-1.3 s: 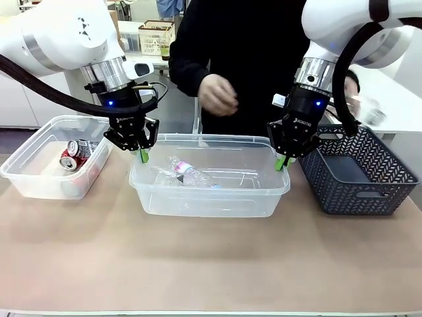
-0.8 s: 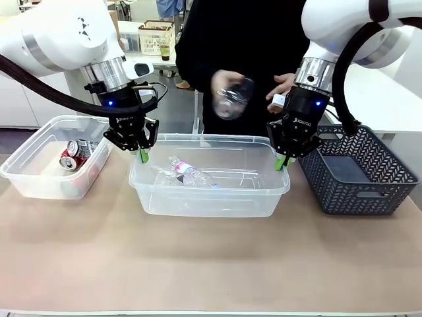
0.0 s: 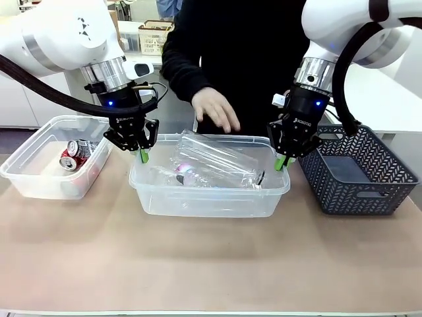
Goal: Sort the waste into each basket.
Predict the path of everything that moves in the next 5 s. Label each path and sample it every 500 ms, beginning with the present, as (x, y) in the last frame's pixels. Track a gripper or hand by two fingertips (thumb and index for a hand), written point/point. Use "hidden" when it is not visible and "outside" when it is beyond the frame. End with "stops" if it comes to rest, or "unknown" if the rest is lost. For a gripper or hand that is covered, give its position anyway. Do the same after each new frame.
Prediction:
clear plastic bin: (210, 175) (210, 175) (210, 175) (209, 164) (208, 149) stops
large clear plastic bottle: (218, 159) (219, 160) (220, 160) (219, 150) (217, 136) (216, 139) stops
small bottle with pink label: (193, 177) (191, 176) (191, 176) (192, 166) (194, 151) stops
crushed clear plastic piece: (166, 178) (166, 178) (166, 178) (169, 167) (172, 151) stops
hand on the left: (200, 120)/(238, 129) (195, 118)/(202, 128) (172, 114)/(178, 133) (156, 113)/(174, 136) (162, 111)/(176, 137) (164, 112)/(177, 138) (164, 113)/(177, 138) stops
hand on the right: (284, 94)/(278, 108) (249, 103)/(246, 111) (251, 103)/(253, 123) (257, 112)/(256, 136) (254, 116)/(252, 138) (252, 120)/(250, 141) stops
robot's left gripper: (147, 162)/(145, 162) (147, 162)/(145, 162) (147, 162)/(145, 162) (149, 157)/(147, 158) (157, 138)/(155, 138) (157, 140)/(155, 140) (157, 140)/(155, 140) (166, 132)/(148, 134) (164, 100)/(139, 104) (167, 103)/(138, 107) (168, 99)/(140, 104)
robot's right gripper: (281, 171)/(278, 170) (281, 171)/(278, 170) (281, 171)/(278, 170) (279, 167)/(276, 166) (268, 147)/(266, 146) (268, 150)/(266, 149) (268, 150)/(266, 149) (280, 138)/(257, 127) (301, 107)/(280, 92) (307, 111)/(284, 95) (308, 109)/(284, 93)

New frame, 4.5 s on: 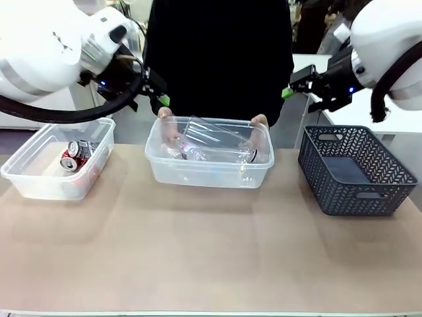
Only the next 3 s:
clear plastic bin: (210, 152) (210, 152) (210, 151) (207, 140) (190, 139) (163, 149) (136, 159)
large clear plastic bottle: (216, 140) (216, 140) (217, 139) (216, 129) (200, 131) (175, 145) (150, 158)
small bottle with pink label: (194, 153) (194, 153) (194, 152) (194, 139) (184, 137) (166, 147) (148, 157)
crushed clear plastic piece: (174, 153) (174, 153) (174, 153) (173, 140) (164, 135) (149, 140) (135, 145)
hand on the left: (163, 116)/(179, 137) (163, 116)/(179, 137) (164, 116)/(180, 137) (160, 108)/(174, 130) (155, 106)/(166, 125) (153, 111)/(158, 125) (150, 116)/(150, 125)
hand on the right: (253, 121)/(251, 142) (253, 121)/(251, 142) (253, 121)/(252, 141) (253, 112)/(253, 135) (257, 115)/(258, 135) (262, 128)/(264, 141) (267, 142)/(270, 147)
robot's left gripper: (167, 103)/(138, 107) (168, 99)/(140, 104) (169, 98)/(141, 104) (123, 41)/(115, 80) (105, 82)/(102, 121) (105, 78)/(102, 118) (103, 77)/(100, 118)
robot's right gripper: (307, 111)/(284, 95) (308, 109)/(284, 93) (293, 115)/(275, 92) (358, 104)/(362, 55) (414, 124)/outside (403, 127)/(410, 81) (404, 126)/(410, 81)

